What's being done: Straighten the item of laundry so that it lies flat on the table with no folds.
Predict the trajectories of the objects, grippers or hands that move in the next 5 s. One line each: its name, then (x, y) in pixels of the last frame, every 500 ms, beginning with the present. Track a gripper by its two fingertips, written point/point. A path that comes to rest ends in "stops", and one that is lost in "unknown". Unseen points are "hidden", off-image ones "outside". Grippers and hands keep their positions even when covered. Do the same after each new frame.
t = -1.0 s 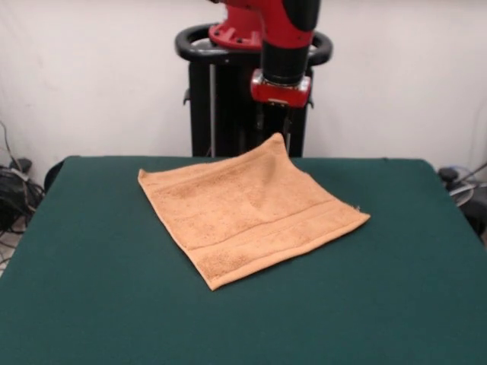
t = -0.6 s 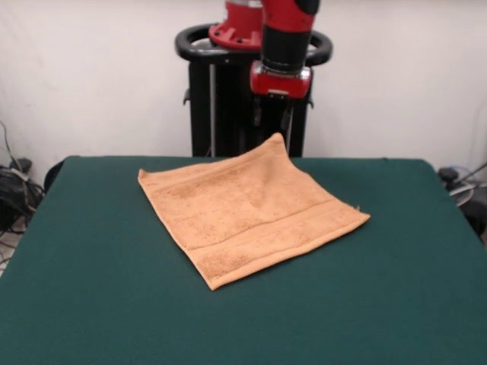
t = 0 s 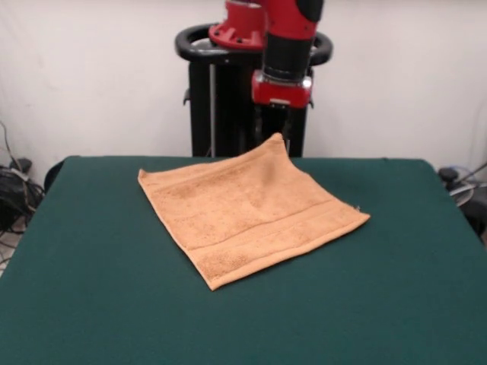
gripper: (283, 131)/(263, 129) (283, 165)/(263, 162) (270, 186)/(250, 182) (271, 188)/(251, 185) (272, 200)/(251, 196) (272, 209)/(251, 205) stops

